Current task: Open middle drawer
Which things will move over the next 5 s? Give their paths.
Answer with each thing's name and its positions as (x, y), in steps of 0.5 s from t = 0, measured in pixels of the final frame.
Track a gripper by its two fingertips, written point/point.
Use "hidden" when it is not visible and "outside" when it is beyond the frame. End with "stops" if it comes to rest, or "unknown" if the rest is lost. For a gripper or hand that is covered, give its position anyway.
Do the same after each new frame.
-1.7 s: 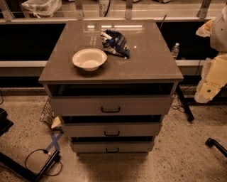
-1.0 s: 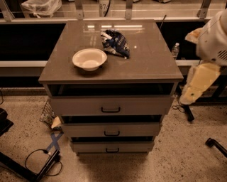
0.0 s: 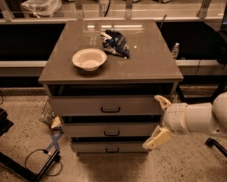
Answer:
robot gripper: (155, 96)/(144, 147) (149, 101)/(139, 149) (144, 106)/(134, 152) (139, 111)/(130, 155) (137, 117)/(128, 158) (136, 118)/(128, 158) (135, 118)/(126, 156) (135, 117)/(125, 151) (134, 116)/(125, 148) (131, 117)/(124, 145) (128, 119)/(123, 139)

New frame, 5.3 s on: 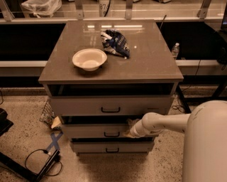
robot gripper: (127, 121)/(124, 134) (127, 121)/(124, 134) (127, 122)/(124, 134) (127, 122)/(124, 133) (127, 122)/(124, 133) (127, 122)/(123, 138) (129, 117)/(123, 150) (129, 118)/(123, 148) (128, 119)/(123, 146) (129, 125)/(126, 141) (131, 130)/(130, 142)

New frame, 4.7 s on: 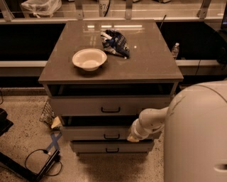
robot gripper: (130, 127)/(128, 140) (132, 131)/(130, 143) (132, 130)/(130, 142) (133, 125)/(129, 143) (137, 116)/(130, 150) (135, 116)/(129, 150) (133, 117)/(127, 150) (130, 121)/(127, 145) (129, 125)/(127, 139) (128, 128)/(127, 138) (128, 130)/(127, 138)

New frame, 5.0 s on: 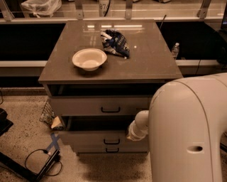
gray drawer with black handle: (111, 132) (111, 133) (111, 133) (111, 134) (111, 134) (111, 134) (111, 134) (111, 134) (111, 135) (111, 138) (111, 140)
robot gripper: (128, 130)/(127, 138) (128, 132)/(127, 139) (128, 133)/(127, 141) (128, 134)/(127, 143) (129, 132)/(127, 147) (129, 129)/(126, 151) (131, 127)/(126, 156) (132, 128)/(127, 158) (132, 135)/(128, 157) (132, 141)/(129, 157) (132, 146)/(130, 157)

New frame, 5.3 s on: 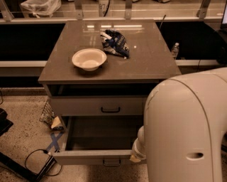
gray drawer with black handle: (111, 141) (111, 142) (111, 144) (111, 146) stops
robot gripper: (133, 149)/(131, 160) (133, 151)/(131, 162) (134, 154)/(132, 166) (135, 158)/(132, 170) (135, 159)/(133, 171) (136, 155)/(132, 176) (138, 151)/(131, 181) (140, 150)/(133, 181) (144, 151)/(140, 181) (143, 148)/(141, 162) (143, 144)/(142, 150)

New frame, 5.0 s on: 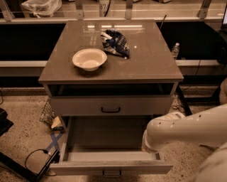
gray drawer with black handle: (111, 146) (111, 146) (111, 146) (111, 146) (111, 146) (111, 146) (111, 149) (111, 151) stops
robot gripper: (143, 144)/(142, 150) (142, 145)/(141, 150) (135, 144)/(133, 148) (137, 145)/(136, 148) (140, 147)/(139, 151) (138, 153)/(136, 157) (137, 160)/(135, 164) (136, 165)/(135, 169) (136, 167)/(135, 171) stops

